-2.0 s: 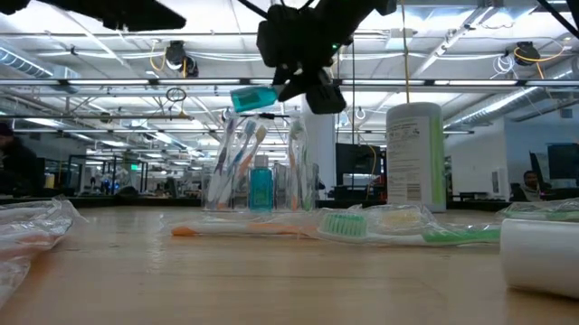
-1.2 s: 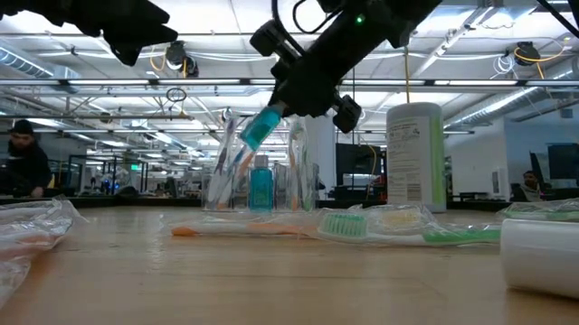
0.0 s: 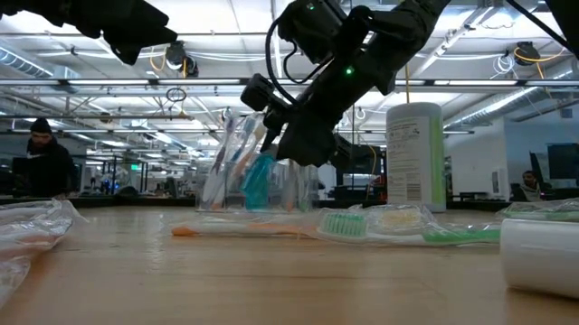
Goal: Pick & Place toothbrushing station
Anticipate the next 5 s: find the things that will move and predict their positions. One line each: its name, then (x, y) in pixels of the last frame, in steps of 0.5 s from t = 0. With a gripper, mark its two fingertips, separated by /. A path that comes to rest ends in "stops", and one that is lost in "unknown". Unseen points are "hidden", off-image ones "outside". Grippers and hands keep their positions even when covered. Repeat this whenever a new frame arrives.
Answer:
small blue mouthwash bottle: (258, 174) (245, 181) stops
wrapped green toothbrush: (561, 212) (561, 212) (561, 212) (561, 212) (561, 212) (561, 212) (561, 212) (555, 213) (540, 209) (500, 186) (430, 148)
robot's left gripper: (178, 38)/(169, 23) (178, 38)/(169, 23) (177, 41)/(168, 27) (177, 42)/(168, 28) (177, 43)/(168, 29) (177, 44)/(168, 31) (177, 42)/(167, 32) (178, 40)/(167, 31) (178, 40)/(167, 31) (178, 39)/(168, 30) (195, 23)/(185, 23)
robot's right gripper: (273, 158)/(263, 150) (272, 161)/(256, 147) (268, 106)/(262, 88) (325, 92)/(328, 86) (431, 130)/(434, 134) (516, 129)/(528, 130) outside outside outside (554, 174)/(554, 175) (459, 168)/(460, 169)

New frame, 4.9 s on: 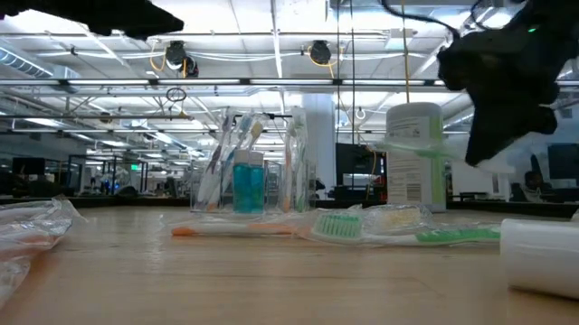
wrapped green toothbrush: (439, 153) (393, 126) (347, 99) (317, 85) (310, 89) (305, 90) (302, 92) (298, 93) (294, 95) (288, 97) (273, 93)
robot's left gripper: (185, 27)/(174, 22) (241, 36)/(237, 47) (310, 48)/(303, 69) (342, 65)/(332, 95) (335, 86)/(333, 94) (331, 96)/(329, 99) (326, 95)/(325, 98) (320, 102)/(320, 103) (315, 102)/(315, 103) (312, 106)/(312, 106) (309, 106)/(308, 106)
robot's right gripper: (472, 164)/(472, 165) (363, 100)/(364, 103) (327, 74)/(329, 77) (326, 63)/(327, 67) (322, 70)/(323, 73) (320, 75)/(322, 81) (318, 75)/(321, 86) (317, 69)/(320, 80) (320, 92)/(323, 101) (317, 86)/(322, 102) (323, 76)/(330, 103)

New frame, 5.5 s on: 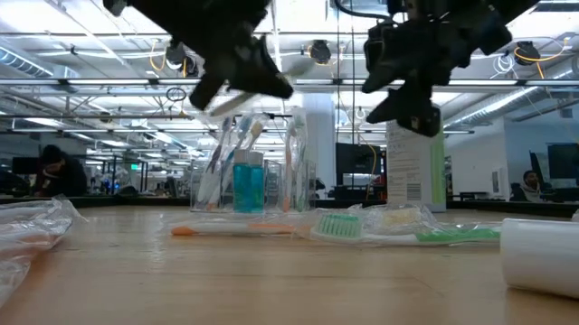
wrapped green toothbrush: (258, 88) (238, 45) (250, 44) (272, 83) (288, 127) (289, 138) (282, 146) (280, 154) stops
robot's left gripper: (290, 96)/(290, 96) (265, 11)/(265, 11) (254, 17)/(254, 17) (317, 59)/(318, 59) (321, 110)/(323, 108) (306, 128)/(310, 128) (293, 121)/(299, 122) (282, 137)/(295, 142) (262, 95)/(271, 96) (237, 79)/(235, 81) (181, 123)/(164, 126)
robot's right gripper: (365, 91)/(370, 119) (355, 111)/(356, 124) (342, 107)/(346, 116) (342, 107)/(346, 116) (342, 107)/(346, 116) (342, 107)/(346, 116) (342, 107)/(346, 116) (342, 107)/(346, 116) (331, 97)/(336, 103) (330, 99)/(335, 106) (362, 121)/(360, 132)

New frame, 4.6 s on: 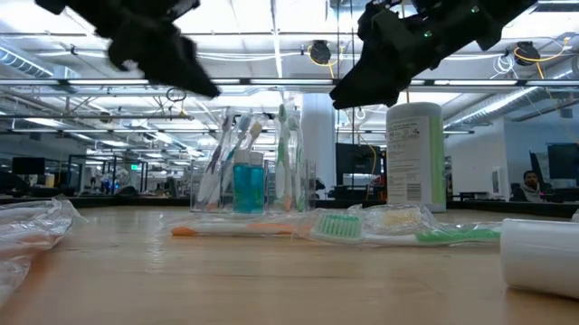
wrapped purple toothbrush: (18, 213) (18, 213) (18, 213) (18, 213) (18, 213) (18, 215) (18, 215) (28, 210) (51, 196) (84, 180) (148, 161)
robot's left gripper: (221, 95)/(215, 98) (173, 124)/(151, 124) (119, 137)/(80, 137) (49, 152)/outside (47, 185)/(47, 172) (35, 220)/(43, 209) (3, 223)/(12, 205) (8, 248)/(21, 233) (32, 243)/(32, 241) (132, 152)/(132, 152) (204, 39)/(204, 39)
robot's right gripper: (331, 96)/(334, 106) (367, 126)/(364, 136) (333, 65)/(329, 76) (338, 77)/(334, 88) (337, 74)/(332, 85) (327, 48)/(321, 50) (325, 40)/(319, 41) stops

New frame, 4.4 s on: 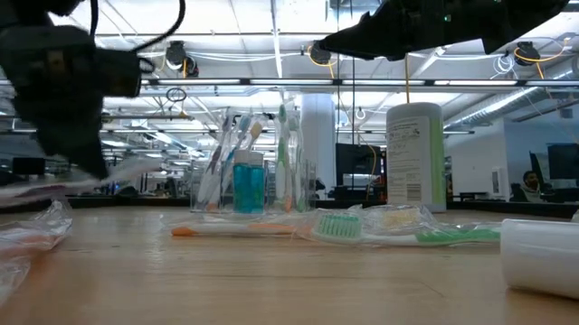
wrapped purple toothbrush: (71, 184) (135, 165) (200, 145) (223, 144) (218, 153) stops
robot's left gripper: (105, 180)/(105, 180) (195, 50)/(195, 49) (236, 75)/(237, 75) (241, 114)/(242, 114) (230, 130)/(231, 130) (224, 136)/(228, 137) (222, 122)/(232, 125) (218, 85)/(228, 83) (219, 64)/(225, 60) (196, 95)/(182, 83) (180, 109)/(166, 94)
robot's right gripper: (325, 39)/(320, 43) (325, 40)/(320, 44) (325, 40)/(320, 44) (325, 40)/(320, 44) (325, 40)/(320, 44) (325, 40)/(320, 44) (325, 41)/(320, 46) (327, 50)/(322, 54) (361, 79)/(345, 83) (389, 155)/(364, 147) (382, 213)/(350, 194)

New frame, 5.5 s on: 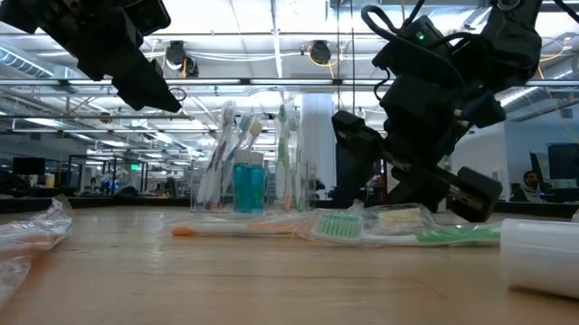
wrapped blue toothbrush: (380, 214) (351, 156) (322, 99) (297, 58) (292, 84) (287, 111) (288, 139) (294, 152) stops
robot's left gripper: (179, 110)/(166, 94) (179, 110)/(166, 94) (179, 110)/(165, 94) (178, 111)/(165, 95) (179, 111)/(165, 95) (179, 111)/(165, 95) (179, 111)/(165, 95) (179, 111)/(164, 95) (179, 111)/(165, 95) (180, 117)/(157, 101) (152, 93)/(87, 66)
robot's right gripper: (372, 240)/(345, 222) (355, 229)/(354, 228) (300, 59)/(300, 59) (296, 21)/(296, 21) (292, 34)/(292, 34) (277, 57)/(277, 57) (277, 99)/(277, 99) (299, 122)/(299, 122) (302, 125)/(304, 126) (304, 136)/(309, 140) (309, 145)/(313, 150)

